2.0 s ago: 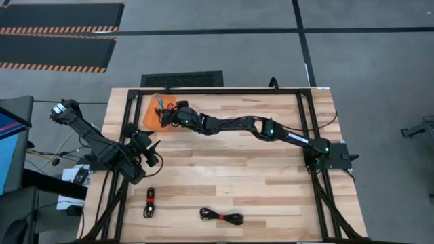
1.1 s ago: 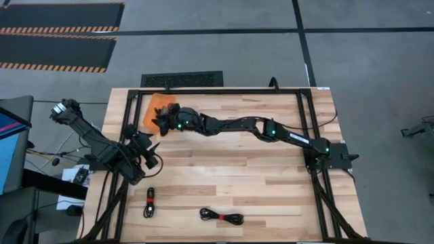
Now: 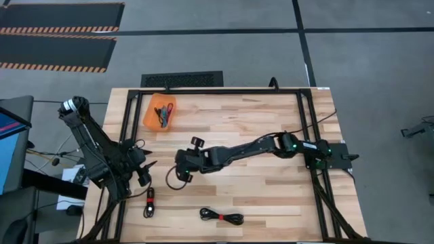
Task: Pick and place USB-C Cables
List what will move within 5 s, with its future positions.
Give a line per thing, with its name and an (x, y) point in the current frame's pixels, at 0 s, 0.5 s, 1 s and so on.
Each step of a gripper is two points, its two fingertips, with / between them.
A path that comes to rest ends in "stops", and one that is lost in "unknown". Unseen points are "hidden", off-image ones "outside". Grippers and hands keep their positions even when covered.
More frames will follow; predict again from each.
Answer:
long black cable with red tie: (222, 217) (222, 217) (222, 217) (222, 217) (222, 217) (222, 217) (222, 217) (220, 216) (219, 206) (218, 197) (216, 183)
robot's left gripper: (153, 152)/(157, 161) (157, 146)/(162, 155) (170, 149)/(174, 158) (175, 153)/(179, 163) (181, 163)/(182, 173) (175, 160)/(177, 170) (177, 162)/(179, 172) (180, 164)/(181, 174) (192, 165)/(192, 175) (204, 169)/(203, 178) (203, 169)/(202, 179)
robot's right gripper: (181, 157)/(183, 154) (199, 169)/(200, 166) (213, 185)/(214, 182) (224, 195)/(225, 192) (201, 200)/(202, 196) (198, 204)/(199, 195) (230, 226)/(230, 218) (231, 217)/(232, 212) (231, 206)/(231, 205) (227, 203)/(227, 203) (226, 184)/(226, 184)

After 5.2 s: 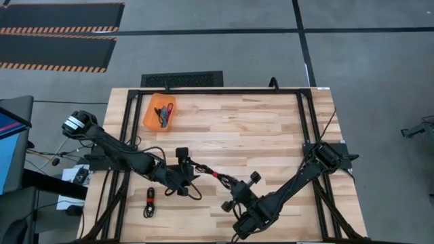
long black cable with red tie: (216, 176) (222, 160) (224, 157) (217, 159) (209, 161) (198, 159) (188, 157) (187, 158) (183, 145) (167, 115) (161, 112)
robot's left gripper: (200, 165)/(200, 175) (191, 157)/(193, 167) (186, 160)/(188, 171) (191, 155)/(192, 165) (193, 155)/(189, 170) (192, 151)/(188, 165) (191, 150)/(186, 164) (190, 155)/(188, 159) (191, 145)/(191, 147) (172, 115)/(174, 117) (159, 99)/(160, 100)
robot's right gripper: (226, 176)/(226, 176) (232, 160)/(232, 160) (232, 162)/(232, 162) (224, 166)/(224, 166) (221, 162)/(221, 162) (213, 160)/(213, 160) (195, 162)/(195, 162) (197, 163)/(197, 163) (208, 158)/(211, 153) (230, 138)/(234, 134) (215, 145)/(217, 143)

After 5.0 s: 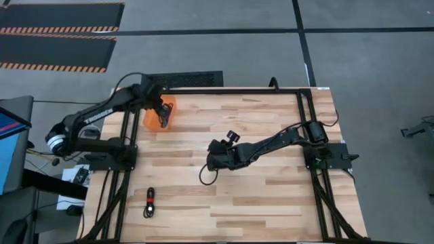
robot's left gripper: (159, 99)/(160, 100) (153, 105)/(154, 106) (153, 108)/(156, 111) (151, 106)/(158, 113) (163, 125)/(167, 131) (171, 158)/(173, 164) (168, 180)/(167, 188) (156, 187)/(155, 194) (145, 193)/(147, 200) (146, 192)/(147, 199) (148, 187)/(152, 193)
robot's right gripper: (215, 145)/(217, 143) (215, 146)/(216, 143) (215, 147)/(216, 144) (214, 149)/(216, 146) (193, 162)/(194, 159) (184, 184)/(185, 181) (175, 198)/(176, 194) (162, 198)/(164, 189) (156, 194)/(157, 183) (154, 190)/(156, 180) (153, 183)/(155, 173)

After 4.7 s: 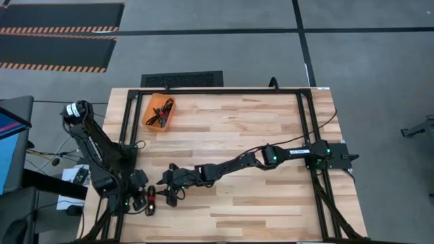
short black cable with red tie: (151, 201) (151, 201) (148, 199) (146, 182) (153, 154) (156, 133) (153, 117) (156, 120) (162, 127) (166, 132) (168, 136)
robot's left gripper: (146, 187)/(149, 194) (148, 188)/(153, 194) (149, 191)/(150, 192) (146, 178)/(146, 178) (154, 146)/(154, 146) (155, 118)/(156, 119) (147, 104)/(147, 104) (160, 116)/(160, 116) (165, 120)/(165, 121) (168, 125)/(168, 126) (169, 127)/(170, 127)
robot's right gripper: (155, 192)/(156, 182) (153, 179)/(156, 169) (154, 177)/(157, 167) (158, 174)/(161, 165) (160, 184)/(163, 174) (185, 173)/(188, 166) (187, 156)/(190, 150) (176, 182)/(176, 176) (187, 195)/(187, 194) (195, 207)/(195, 207) (196, 180)/(196, 180)

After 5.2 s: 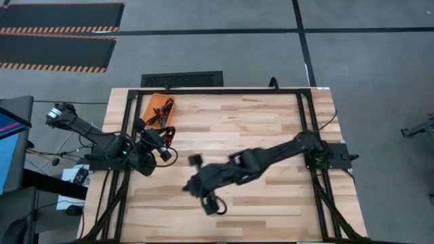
short black cable with red tie: (169, 138) (173, 140) (180, 140) (186, 125) (179, 107) (170, 108) (161, 108) (155, 108) stops
robot's left gripper: (170, 128)/(170, 128) (170, 129)/(170, 129) (181, 135)/(182, 135) (191, 118)/(192, 119) (175, 90)/(176, 90) (157, 87)/(157, 87) (155, 93)/(156, 93) (153, 90)/(158, 92) (176, 95)/(179, 99) (182, 125)/(182, 131) (175, 138)/(174, 144)
robot's right gripper: (184, 189)/(184, 189) (179, 201)/(179, 201) (212, 185)/(212, 185) (226, 184)/(225, 183) (235, 176)/(235, 175) (234, 176)/(234, 175) (234, 176)/(234, 175) (232, 168)/(232, 167) (246, 157)/(246, 156) (257, 157)/(257, 157) (257, 158)/(257, 158)

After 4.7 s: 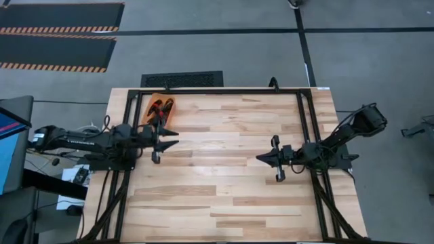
robot's left gripper: (179, 133)/(179, 139) (172, 139)/(172, 145) (170, 141)/(170, 147) (170, 141)/(170, 147) (171, 141)/(170, 147) (170, 141)/(170, 147) (171, 142)/(170, 148) (171, 142)/(171, 148) (169, 141)/(169, 148) (169, 143)/(168, 150) (172, 143)/(172, 149)
robot's right gripper: (256, 158)/(256, 158) (257, 159)/(257, 158) (255, 157)/(255, 157) (255, 154)/(255, 154) (263, 149)/(263, 149) (270, 141)/(270, 141) (271, 143)/(271, 143) stops

